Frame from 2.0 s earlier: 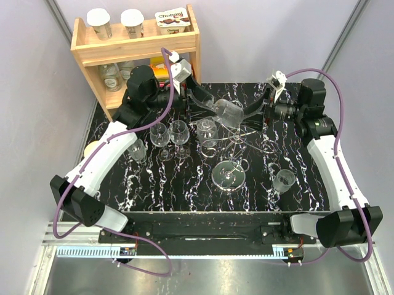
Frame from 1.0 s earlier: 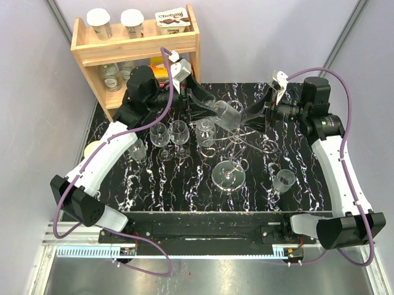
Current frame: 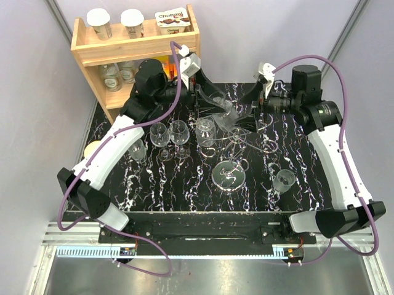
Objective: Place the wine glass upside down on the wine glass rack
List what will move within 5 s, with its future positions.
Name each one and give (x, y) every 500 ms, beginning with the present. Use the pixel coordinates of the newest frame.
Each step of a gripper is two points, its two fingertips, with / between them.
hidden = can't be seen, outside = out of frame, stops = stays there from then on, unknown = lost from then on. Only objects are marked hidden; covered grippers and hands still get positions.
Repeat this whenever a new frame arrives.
ribbed clear wine glass: (224, 112) (222, 114) (222, 111) (223, 105) (225, 103) (224, 104) (224, 105) (224, 105) (224, 104) stops
robot's left gripper: (226, 96)/(227, 109) (229, 97)/(229, 110) (232, 93)/(232, 105) (234, 87)/(233, 100) (233, 83)/(232, 96) (234, 83)/(234, 95) (236, 85)/(236, 97) (239, 87)/(238, 98) (239, 85)/(238, 97) (238, 83)/(237, 94) (236, 85)/(235, 98)
robot's right gripper: (231, 123)/(237, 103) (227, 125)/(231, 105) (224, 124)/(227, 105) (222, 121)/(225, 102) (226, 117)/(226, 99) (225, 117)/(226, 97) (223, 118)/(223, 99) (220, 120)/(220, 101) (219, 121)/(219, 102) (219, 119)/(218, 105) (222, 122)/(222, 107)

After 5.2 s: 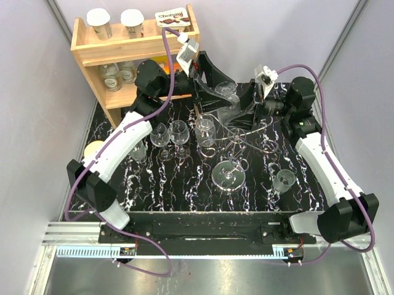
ribbed clear wine glass: (228, 104) (231, 102) (236, 99) (244, 92) (257, 88) (270, 91) (283, 95) (280, 104) (275, 113) (271, 116) (267, 119)
robot's left gripper: (235, 83)/(234, 102) (221, 74)/(221, 93) (212, 80)/(215, 100) (208, 86)/(213, 106) (203, 93)/(208, 115) (199, 96)/(205, 119) (198, 97)/(204, 119) (197, 98)/(204, 120) (197, 101)/(204, 123) (197, 103)/(204, 125) (197, 106)/(205, 126)
robot's right gripper: (224, 121)/(225, 108) (228, 118)/(230, 104) (232, 117)/(236, 104) (237, 105)/(245, 92) (249, 100)/(262, 88) (260, 101)/(275, 91) (276, 102)/(293, 95) (266, 120)/(280, 112) (263, 125)/(276, 116) (261, 125)/(273, 116) (257, 128)/(268, 117)

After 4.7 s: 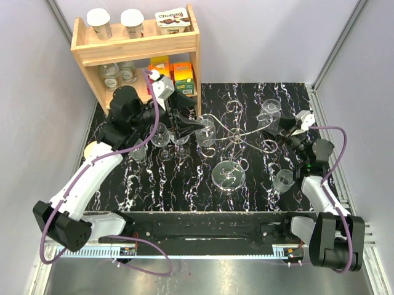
ribbed clear wine glass: (270, 116) (265, 120) (257, 121) (255, 124) (255, 127) (258, 128) (263, 128) (265, 126) stops
robot's right gripper: (259, 126)/(271, 116) (256, 129)/(266, 118) (248, 131)/(257, 118) (247, 135)/(256, 121) (247, 139)/(256, 125) (250, 140)/(259, 126) (254, 139)/(264, 126) (258, 135)/(269, 123) stops

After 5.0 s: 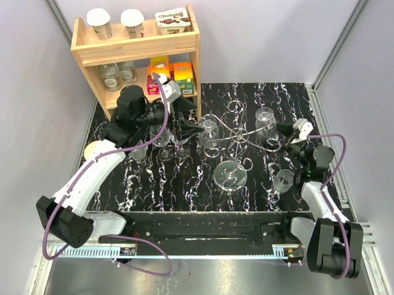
ribbed clear wine glass: (283, 183) (283, 183) (283, 183) (283, 183) (283, 183) (284, 182) (285, 182) (285, 182) (286, 182) (286, 182) (299, 140)
robot's left gripper: (197, 107)/(205, 128) (197, 107)/(205, 128) (194, 98)/(202, 120) (190, 96)/(199, 117) (161, 92)/(177, 108) (154, 92)/(170, 109) (155, 93)/(171, 110) (157, 95)/(172, 112) (159, 99)/(174, 115) (160, 99)/(174, 115) (161, 96)/(175, 111)
robot's right gripper: (257, 135)/(270, 122) (255, 140)/(269, 125) (260, 139)/(276, 126) (273, 145)/(287, 136) (287, 158)/(297, 148) (285, 180)/(292, 172) (287, 180)/(293, 174) (288, 174)/(295, 167) (288, 178)/(293, 173) (290, 176)/(290, 176) (311, 136)/(311, 136)

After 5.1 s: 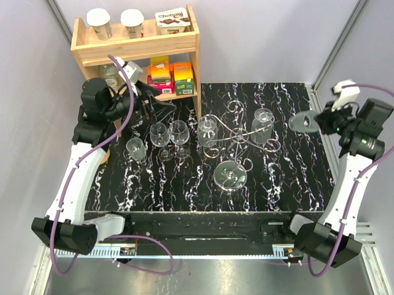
ribbed clear wine glass: (304, 122) (300, 62) (270, 80) (260, 95) (255, 103) (251, 109) (247, 113) (244, 112) (241, 111) (235, 112) (234, 112)
robot's left gripper: (162, 92)/(176, 106) (191, 71)/(200, 82) (236, 80)/(239, 95) (239, 88)/(241, 103) (240, 100)/(242, 109) (238, 105)/(239, 114) (233, 103)/(235, 113) (234, 98)/(236, 109) (237, 93)/(239, 103) (238, 86)/(240, 97) (239, 88)/(242, 99)
robot's right gripper: (317, 116)/(317, 116) (314, 57)/(314, 57) (281, 72)/(281, 72) (268, 89)/(268, 89) (264, 94)/(264, 94) (262, 101)/(263, 100) (257, 115)/(259, 109) (256, 121)/(260, 112) (257, 125)/(263, 114) (260, 126)/(268, 112) (253, 118)/(262, 104)

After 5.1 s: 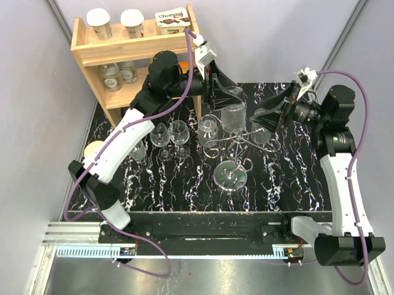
ribbed clear wine glass: (233, 112) (235, 114) (237, 111) (238, 112) (239, 112) (239, 113) (241, 113) (243, 110) (245, 106) (252, 103) (265, 103)
robot's left gripper: (239, 88)/(242, 100) (241, 90)/(244, 102) (243, 87)/(247, 99) (244, 88)/(247, 100) (245, 87)/(249, 99) (246, 88)/(250, 100) (244, 88)/(247, 102) (243, 88)/(246, 103) (240, 82)/(246, 104) (211, 87)/(219, 114) (202, 113)/(208, 143)
robot's right gripper: (250, 118)/(258, 105) (237, 119)/(243, 105) (233, 121)/(236, 109) (233, 121)/(236, 110) (232, 122)/(235, 109) (232, 122)/(234, 111) (234, 122)/(238, 109) (235, 122)/(240, 108) (237, 119)/(244, 106) (241, 107)/(251, 94) (250, 103)/(264, 90)

